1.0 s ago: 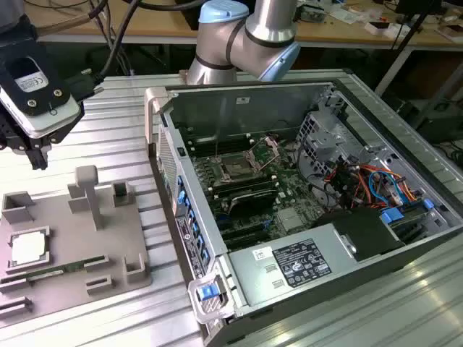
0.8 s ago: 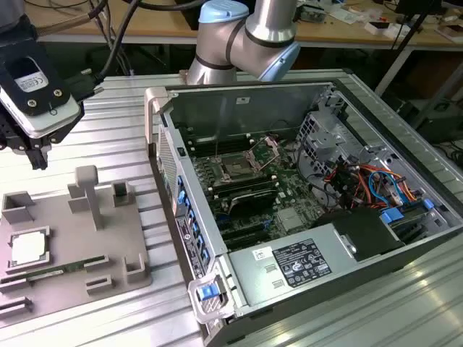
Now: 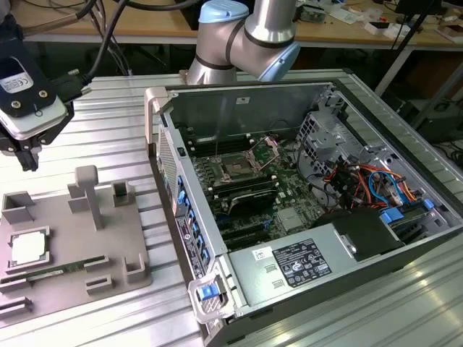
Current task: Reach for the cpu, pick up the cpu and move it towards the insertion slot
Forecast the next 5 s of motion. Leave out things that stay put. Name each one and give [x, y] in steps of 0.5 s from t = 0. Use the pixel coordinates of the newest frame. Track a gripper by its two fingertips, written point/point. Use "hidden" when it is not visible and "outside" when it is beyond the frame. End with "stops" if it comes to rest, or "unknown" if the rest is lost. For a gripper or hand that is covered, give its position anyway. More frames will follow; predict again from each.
gripper: [38, 174]/[38, 174] [36, 174]/[36, 174] [34, 175]/[34, 175] [28, 176]/[27, 176] [20, 177]/[20, 177] [12, 179]/[12, 179] [2, 181]/[2, 181] outside [11, 179]/outside [17, 182]/outside [15, 184]/outside

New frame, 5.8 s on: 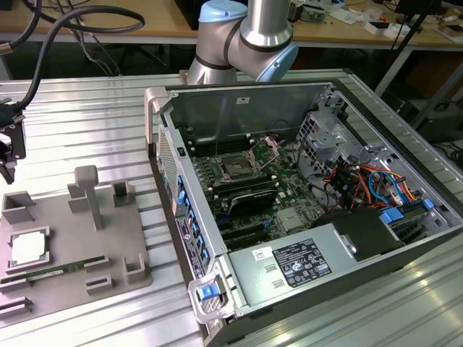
gripper: [16, 186]/outside [18, 188]/outside [19, 192]/outside [19, 196]/outside [22, 201]/outside [24, 207]/outside [27, 212]/outside [29, 217]/outside [31, 220]/outside stops

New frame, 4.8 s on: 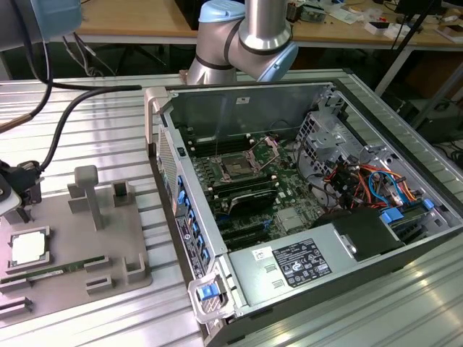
gripper: [32, 223]/outside [32, 223]/outside [32, 223]/outside [33, 224]/outside [33, 224]/outside [33, 224]/outside [33, 224]/outside [33, 225]/outside [33, 225]/outside [35, 227]/outside [41, 230]/outside

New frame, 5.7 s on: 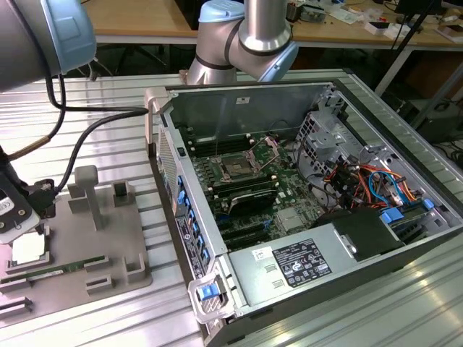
gripper: [46, 235]/[4, 244] [49, 238]/[8, 248] [50, 242]/[10, 251] [52, 243]/[11, 252] [56, 243]/[7, 254] [57, 245]/[9, 256] [58, 245]/[9, 256] [58, 245]/[10, 257] [58, 247]/[10, 259] [57, 248]/[14, 258] [57, 248]/[14, 258]

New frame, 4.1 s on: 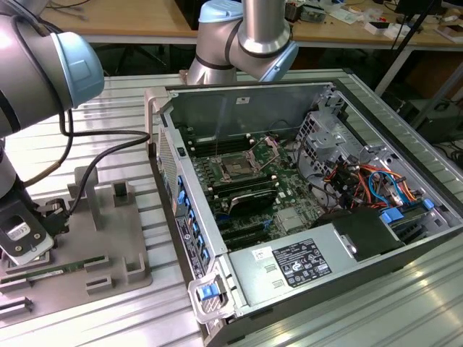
gripper: [58, 247]/[10, 259] [57, 248]/[14, 258] [57, 248]/[15, 258] [54, 249]/[17, 258] stops

